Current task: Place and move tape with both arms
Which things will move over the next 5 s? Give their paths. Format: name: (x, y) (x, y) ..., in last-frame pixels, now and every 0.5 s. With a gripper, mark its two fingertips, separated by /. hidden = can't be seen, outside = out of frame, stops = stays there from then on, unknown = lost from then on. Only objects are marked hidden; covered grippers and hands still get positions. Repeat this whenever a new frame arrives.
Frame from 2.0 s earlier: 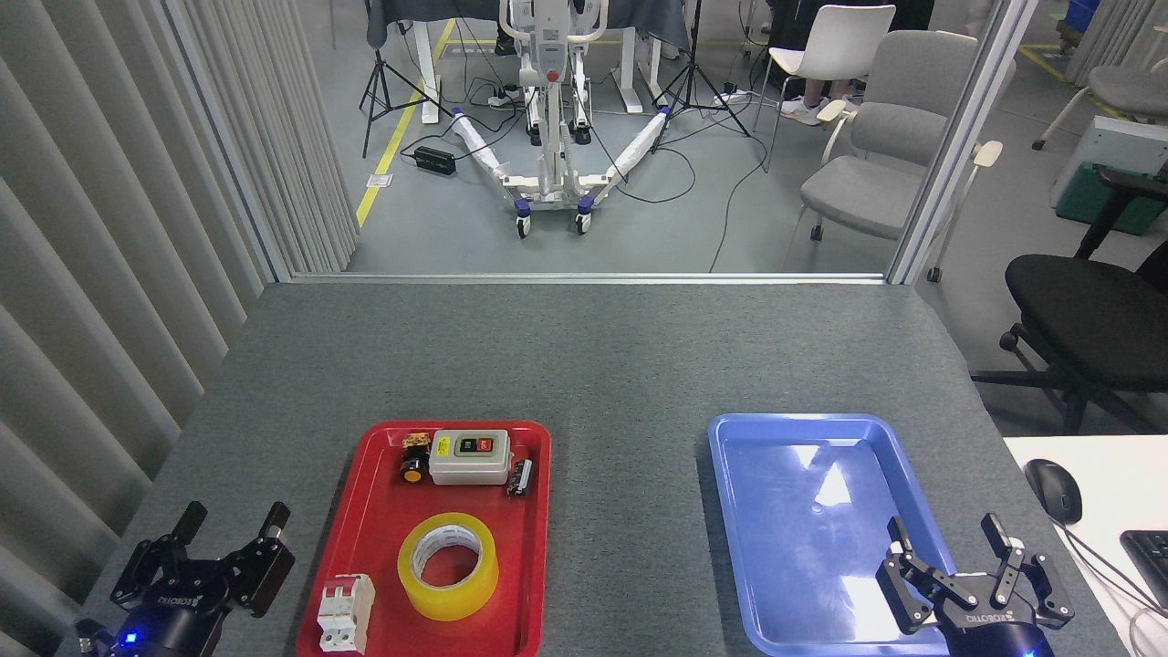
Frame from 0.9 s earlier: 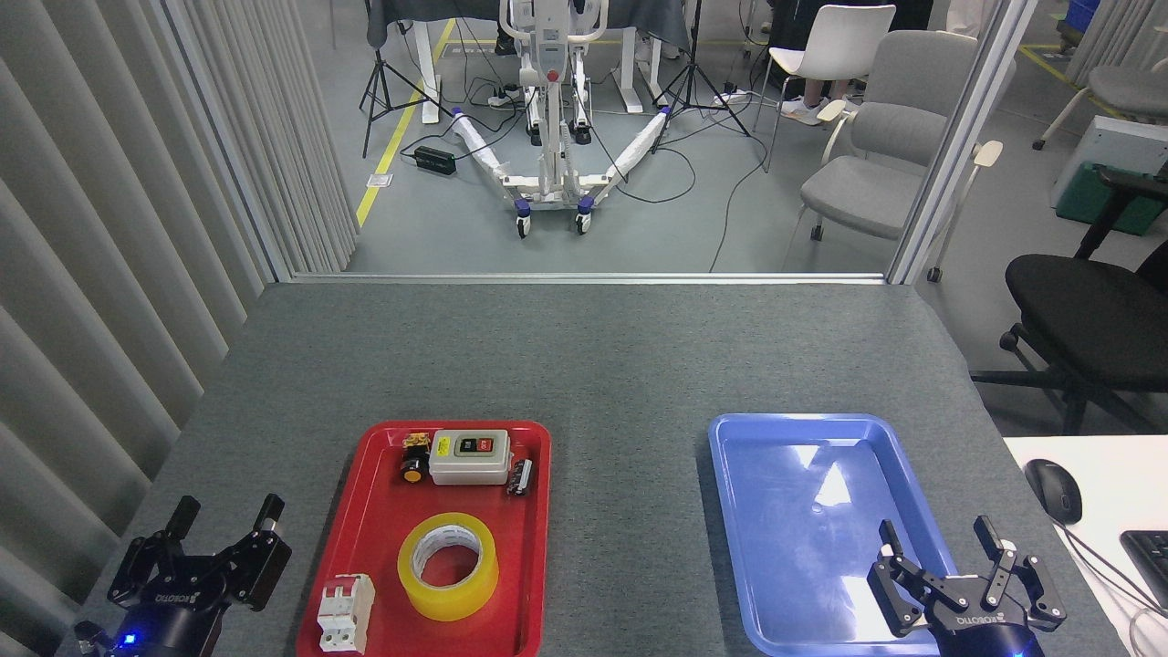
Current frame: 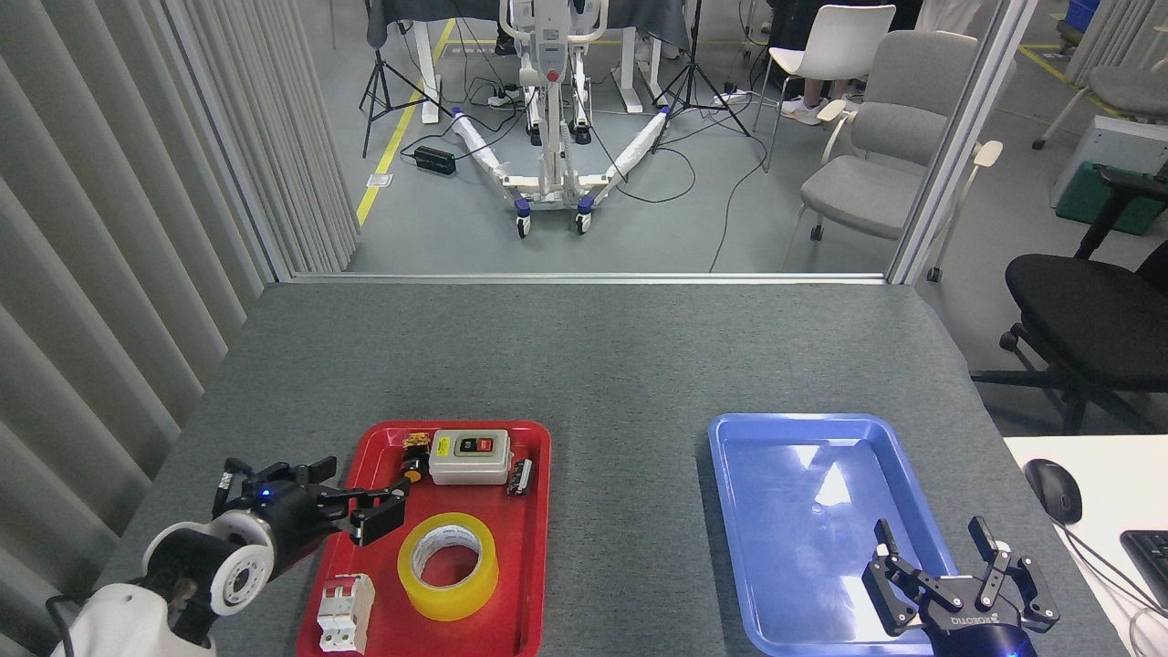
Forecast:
yellow tape roll: (447, 566) (447, 566) (447, 566) (447, 566) (447, 566) (456, 563) (475, 495) (541, 431) (662, 481) (654, 485) (669, 487)
robot's left gripper: (334, 464)/(401, 481) (360, 488)/(426, 503) (399, 512)/(462, 527) (390, 530)/(444, 542) (404, 550)/(439, 561) (434, 556)/(434, 556) (452, 476)/(452, 476) (527, 409)/(527, 409) (656, 468)/(656, 468) (641, 470)/(641, 470) (654, 473)/(654, 473)
robot's right gripper: (969, 519)/(882, 523) (965, 515)/(878, 520) (967, 517)/(880, 522) (966, 519)/(880, 523) (960, 515)/(875, 517) (953, 510)/(869, 512) (937, 510)/(856, 517) (917, 502)/(840, 519) (840, 509)/(783, 555) (786, 477)/(736, 521) (755, 477)/(706, 523)

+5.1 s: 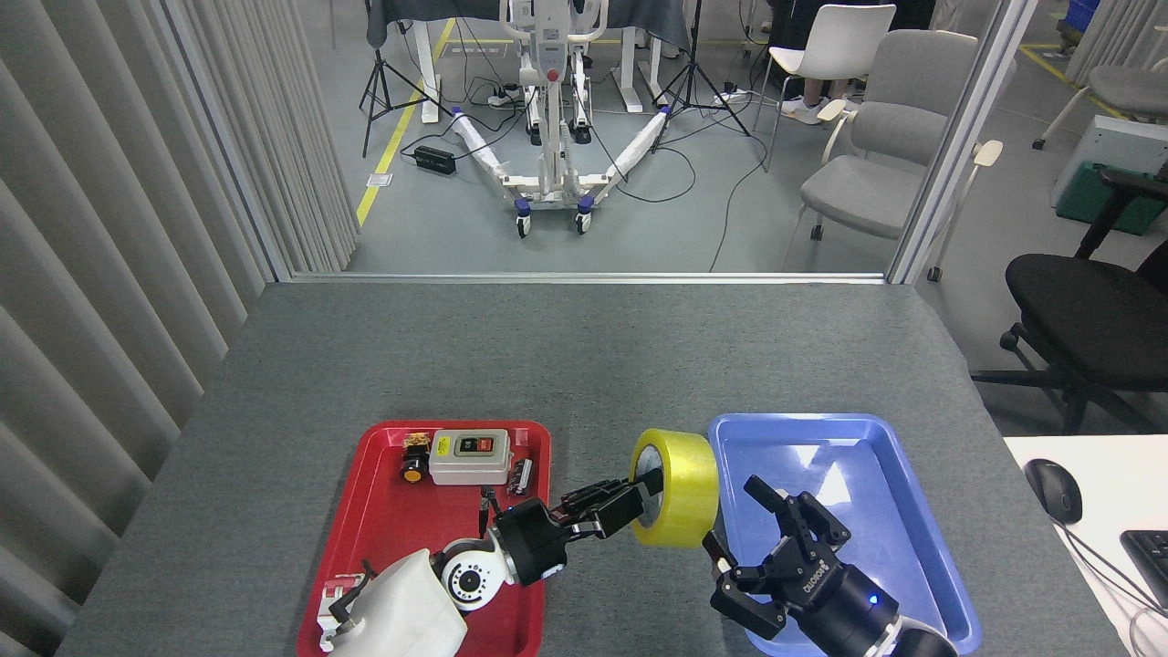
yellow tape roll: (673, 487) (691, 495) (694, 498) (699, 495) (814, 474) (918, 489) (954, 518) (904, 490) (865, 511) (790, 460) (796, 476)
robot's left gripper: (662, 474)/(662, 474) (679, 480)/(679, 480) (679, 482)/(679, 482) (644, 473)/(673, 478) (610, 446)/(640, 446) (494, 410)/(530, 416) (286, 452)/(351, 455) (244, 473)/(312, 472) stops
robot's right gripper: (748, 479)/(700, 525) (696, 489)/(656, 551) (666, 521)/(666, 521) (673, 521)/(673, 521) (772, 482)/(772, 482) (870, 490)/(870, 490) (959, 517)/(890, 521) (891, 476)/(829, 487) (856, 503)/(796, 514) (811, 452)/(752, 448) (872, 446)/(814, 440)

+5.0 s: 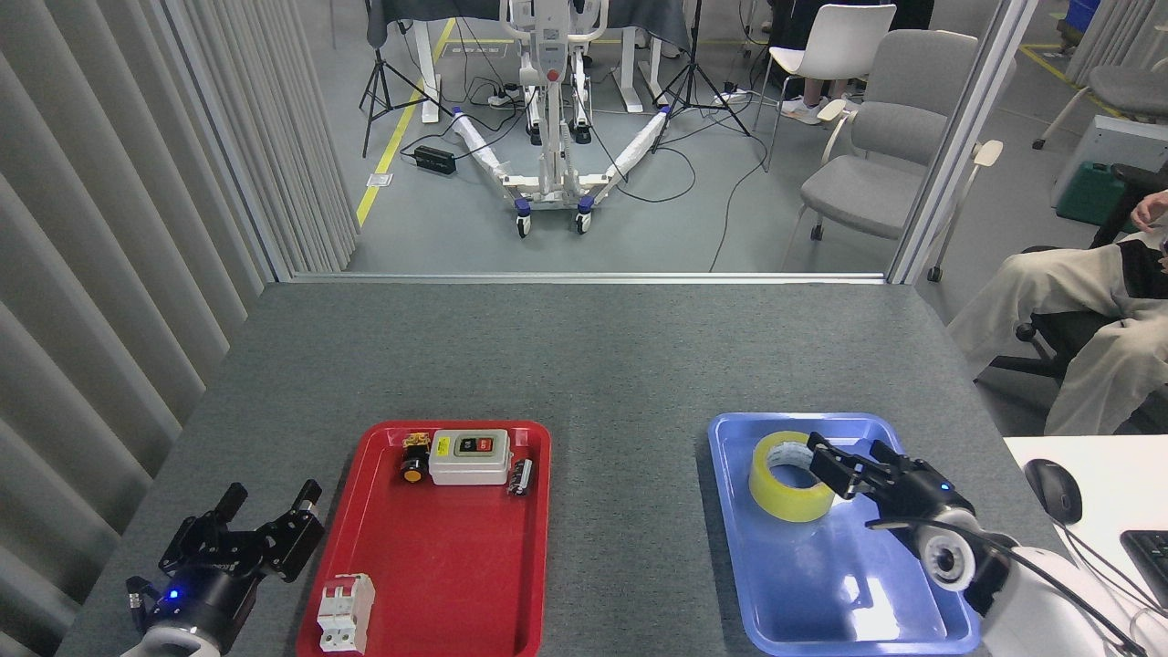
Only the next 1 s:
robot's right gripper: (869, 447)/(811, 441) (977, 506)/(897, 498) (972, 500)/(887, 496)

